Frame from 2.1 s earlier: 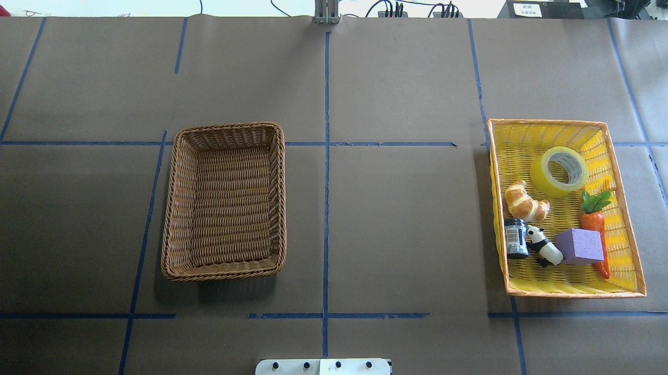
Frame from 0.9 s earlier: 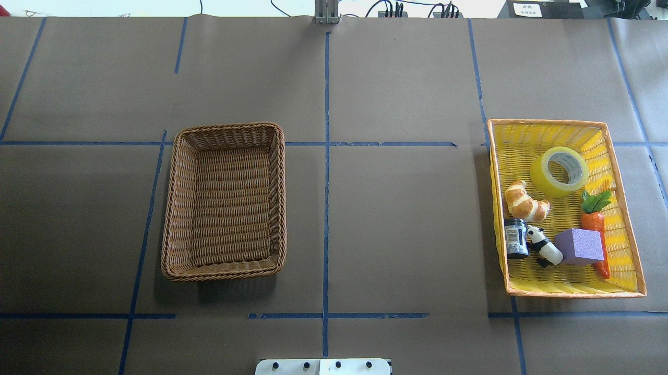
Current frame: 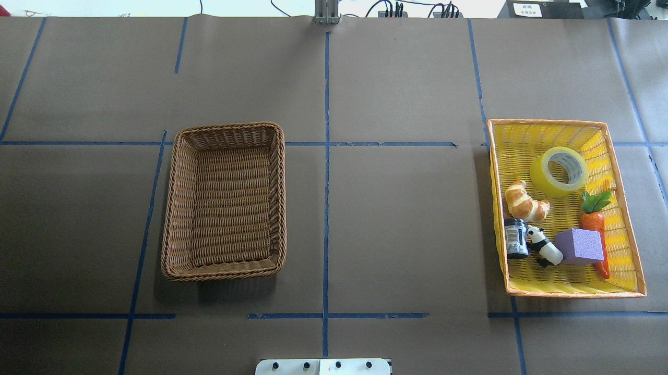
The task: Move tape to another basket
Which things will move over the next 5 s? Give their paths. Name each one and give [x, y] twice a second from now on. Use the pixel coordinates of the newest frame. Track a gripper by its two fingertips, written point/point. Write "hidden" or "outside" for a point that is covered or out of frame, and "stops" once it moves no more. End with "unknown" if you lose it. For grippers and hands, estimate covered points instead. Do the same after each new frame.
yellow tape roll: [558, 172] [558, 172] [558, 172] [558, 172] [558, 172] [558, 172] [559, 172] [562, 167] [556, 150] [534, 137] [486, 139]
robot's left gripper: outside outside outside outside outside outside outside outside outside outside outside/[0, 141]
robot's right gripper: outside outside [594, 152]/[632, 146] [562, 159]/[598, 157] [558, 166]/[594, 164] [564, 172]/[600, 170] [569, 173]/[596, 172] [576, 171]/[584, 170] [575, 153]/[582, 153] [551, 139]/[558, 140] [500, 143]/[507, 145]

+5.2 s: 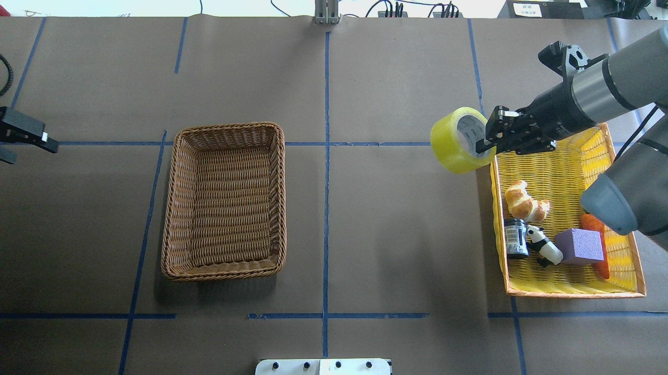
yellow tape roll: [462, 141] [413, 153] [375, 171] [350, 185] [314, 219] [289, 246] [272, 251] [265, 248] [259, 247] [258, 245] [258, 242]
robot's left gripper: [18, 158]/[57, 149] [114, 169]/[146, 145] [159, 177]/[181, 143] [203, 186]/[202, 136] [238, 205]/[230, 148] [249, 212]/[242, 154] [261, 225]/[256, 168] [265, 233]/[261, 177] [269, 236]/[266, 185] [274, 232]/[273, 194] [277, 215]/[277, 214]
robot's right gripper: [478, 151]/[485, 155] [426, 166]/[432, 171] [382, 187]/[386, 193] [359, 199]/[361, 206] [320, 233]/[322, 239] [299, 261]/[303, 267] [281, 265]/[285, 271] [275, 262]/[279, 268] [269, 261]/[272, 267] [267, 260]/[271, 267] [269, 246]/[284, 274]

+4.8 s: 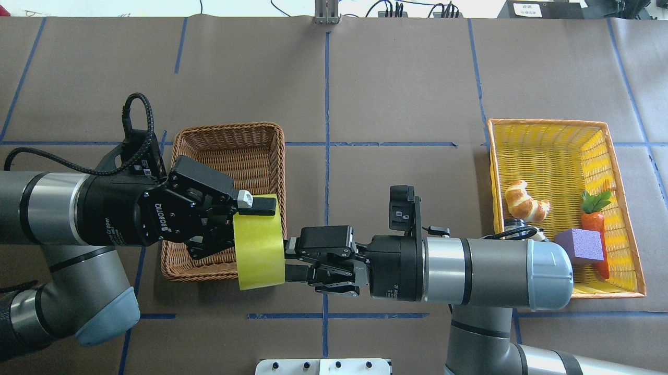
yellow tape roll: [259, 242] [254, 242] [233, 219] [228, 208] [224, 202] [213, 199] [214, 200] [216, 200] [225, 200] stops
robot's left gripper: [278, 218]/[277, 210] [275, 215]/[275, 214] [250, 195]/[251, 194] [253, 192]/[253, 191] [254, 191]/[255, 190] [240, 198]/[241, 198] [242, 205]/[243, 205] [240, 208]/[241, 208] [230, 205]/[250, 208] [199, 185]/[240, 189] [132, 148]/[175, 154]
robot's right gripper: [267, 252]/[277, 271] [271, 244]/[287, 275] [283, 225]/[301, 254] [336, 155]/[366, 181] [391, 126]/[428, 137] [449, 120]/[489, 118] [516, 117]/[557, 108] [568, 116]/[608, 108] [580, 118]/[620, 110] [609, 130]/[649, 121] outside

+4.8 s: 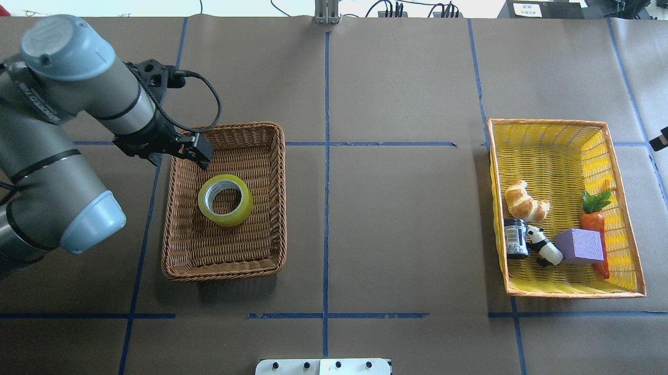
robot's left gripper: [162, 163]/[205, 166] [57, 124]/[99, 133] outside outside outside outside outside stops
robot's right gripper: [658, 149]/outside outside outside outside outside outside outside outside outside stops

